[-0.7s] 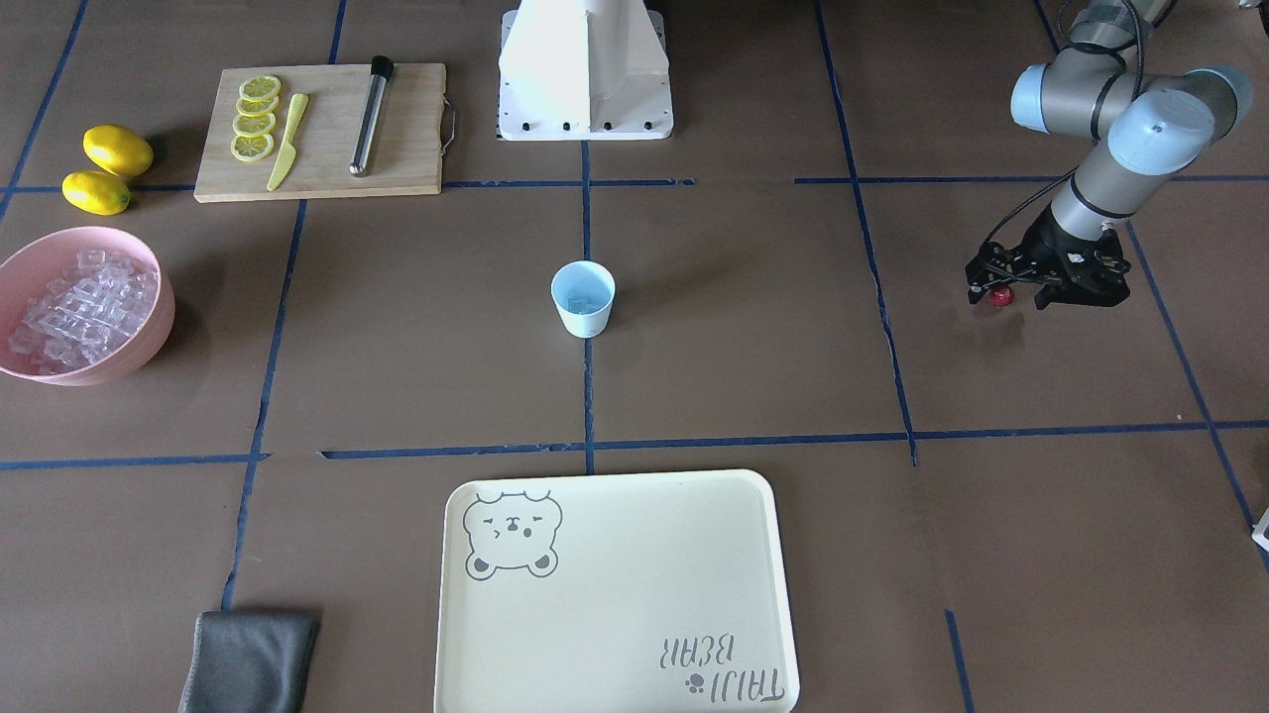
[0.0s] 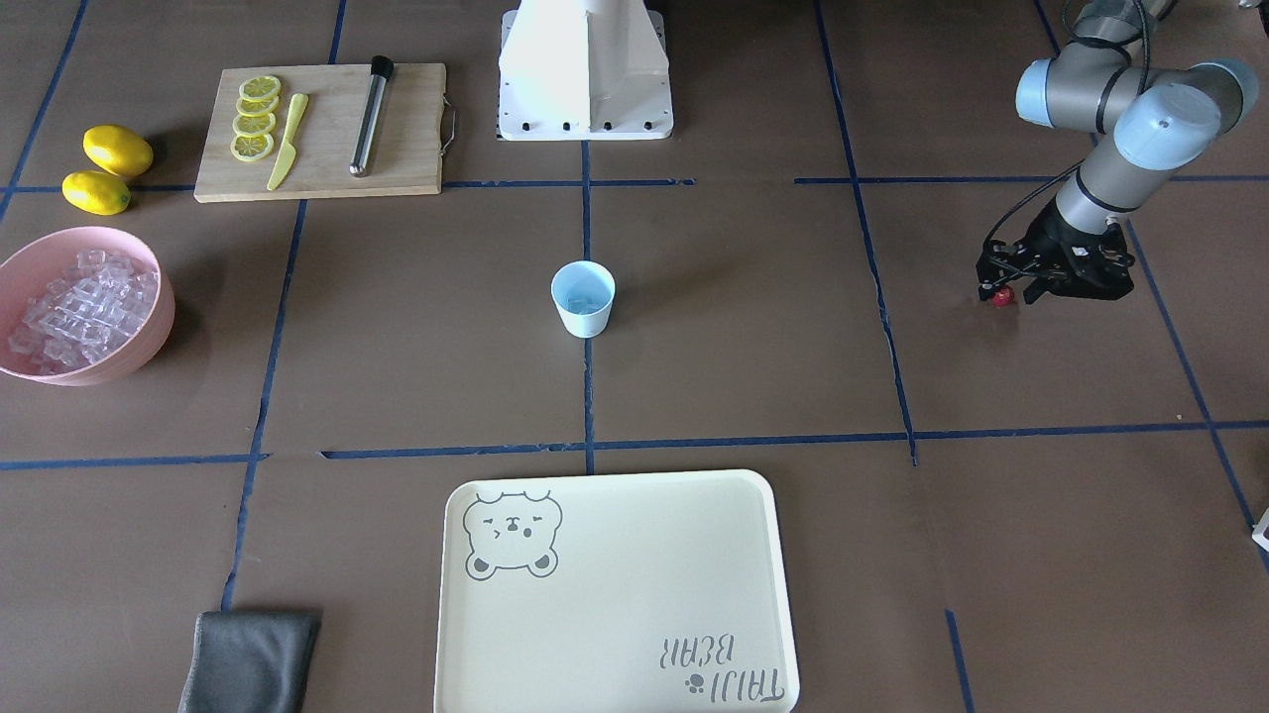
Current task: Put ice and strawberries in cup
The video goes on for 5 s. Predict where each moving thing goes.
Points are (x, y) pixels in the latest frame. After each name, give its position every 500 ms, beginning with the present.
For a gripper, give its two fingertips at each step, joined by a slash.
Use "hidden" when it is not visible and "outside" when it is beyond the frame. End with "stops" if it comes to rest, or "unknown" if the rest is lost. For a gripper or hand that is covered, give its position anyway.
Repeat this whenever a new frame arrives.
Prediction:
red strawberry: (1001, 297) (1005, 285) (1009, 274) (922, 241) (814, 202) (721, 203) (664, 234) (631, 267) (598, 300) (589, 309) (589, 309)
robot's left gripper: (1032, 298)/(976, 294) (1011, 300)/(990, 298) (1013, 282)/(991, 279) (980, 240)/(955, 238) (833, 202)/(806, 198) (731, 206)/(706, 201) (660, 251)/(635, 249) (615, 280)/(589, 280) (615, 288)/(571, 288) (629, 279)/(554, 276) (748, 290)/(672, 274)

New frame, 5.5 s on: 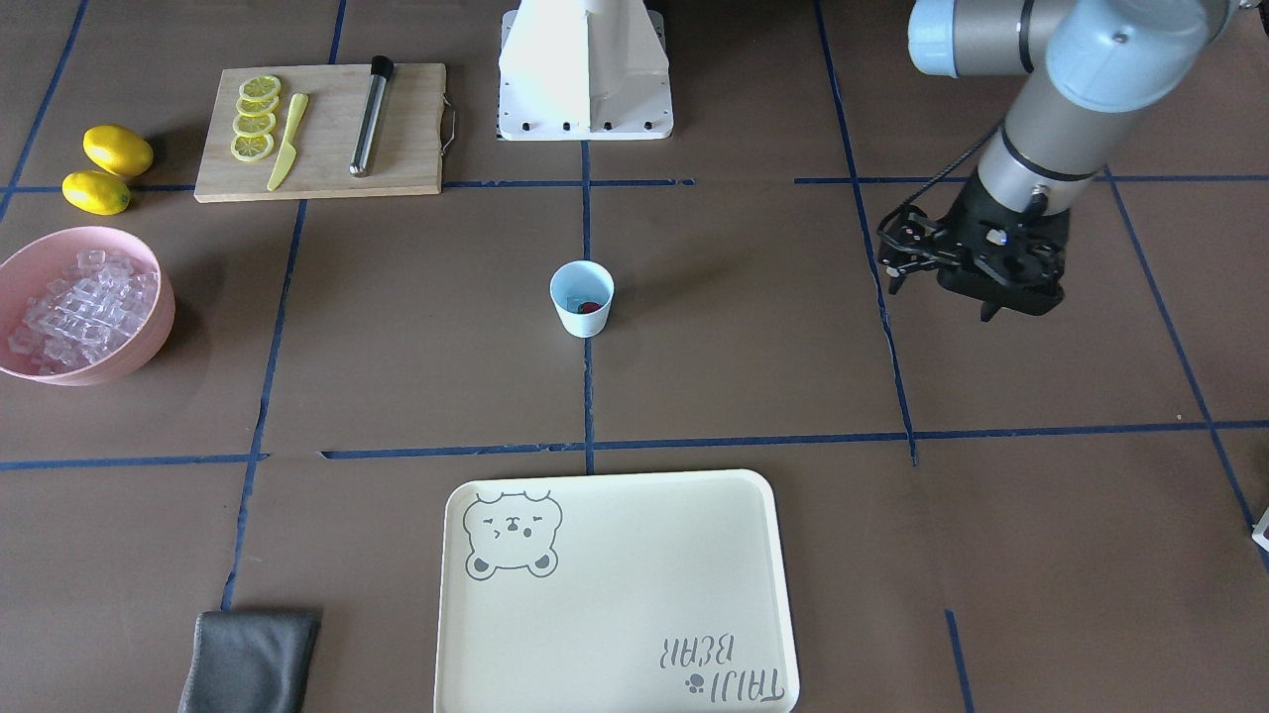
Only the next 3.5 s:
robot's left gripper: (982, 315)/(899, 290) (1164, 303)/(1080, 276) outside/(1206, 242) outside/(1267, 231) outside stops

